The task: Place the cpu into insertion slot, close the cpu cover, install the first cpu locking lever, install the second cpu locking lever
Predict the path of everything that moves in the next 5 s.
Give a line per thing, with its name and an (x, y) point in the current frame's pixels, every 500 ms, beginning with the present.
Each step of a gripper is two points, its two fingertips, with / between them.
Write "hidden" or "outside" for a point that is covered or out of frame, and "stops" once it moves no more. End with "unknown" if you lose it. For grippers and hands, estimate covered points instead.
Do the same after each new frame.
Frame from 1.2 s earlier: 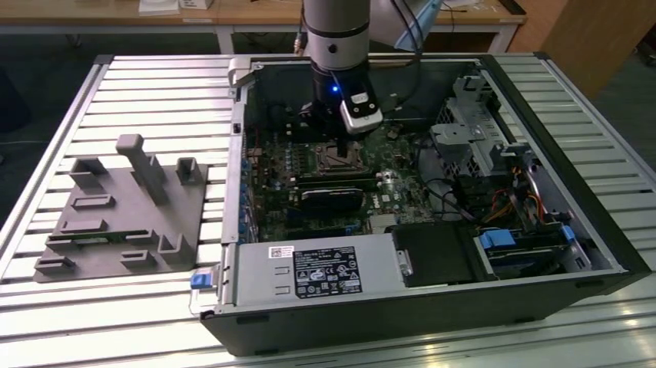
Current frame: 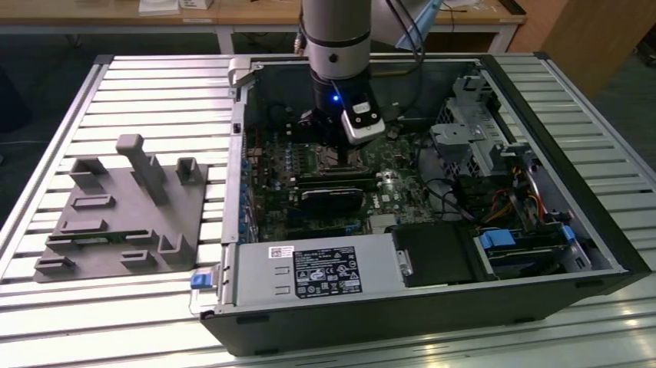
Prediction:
gripper: (344, 168)/(344, 168) (342, 169)/(342, 169) (340, 171)/(340, 171) (338, 173)/(338, 173) (336, 176)/(335, 176) (334, 177)/(334, 177) (334, 178)/(334, 178) (332, 176)/(332, 176) stops

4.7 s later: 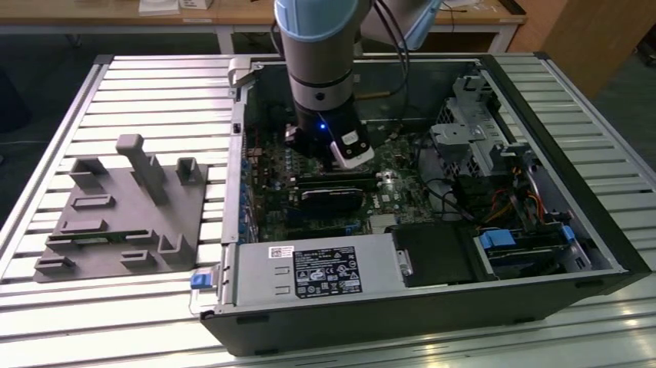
gripper: (329, 173)/(328, 173) (329, 174)/(328, 174) (328, 175)/(327, 175) (326, 174)/(325, 174) (324, 176)/(323, 176) (322, 175)/(322, 175) (321, 176)/(320, 176) (318, 177)/(317, 177) stops

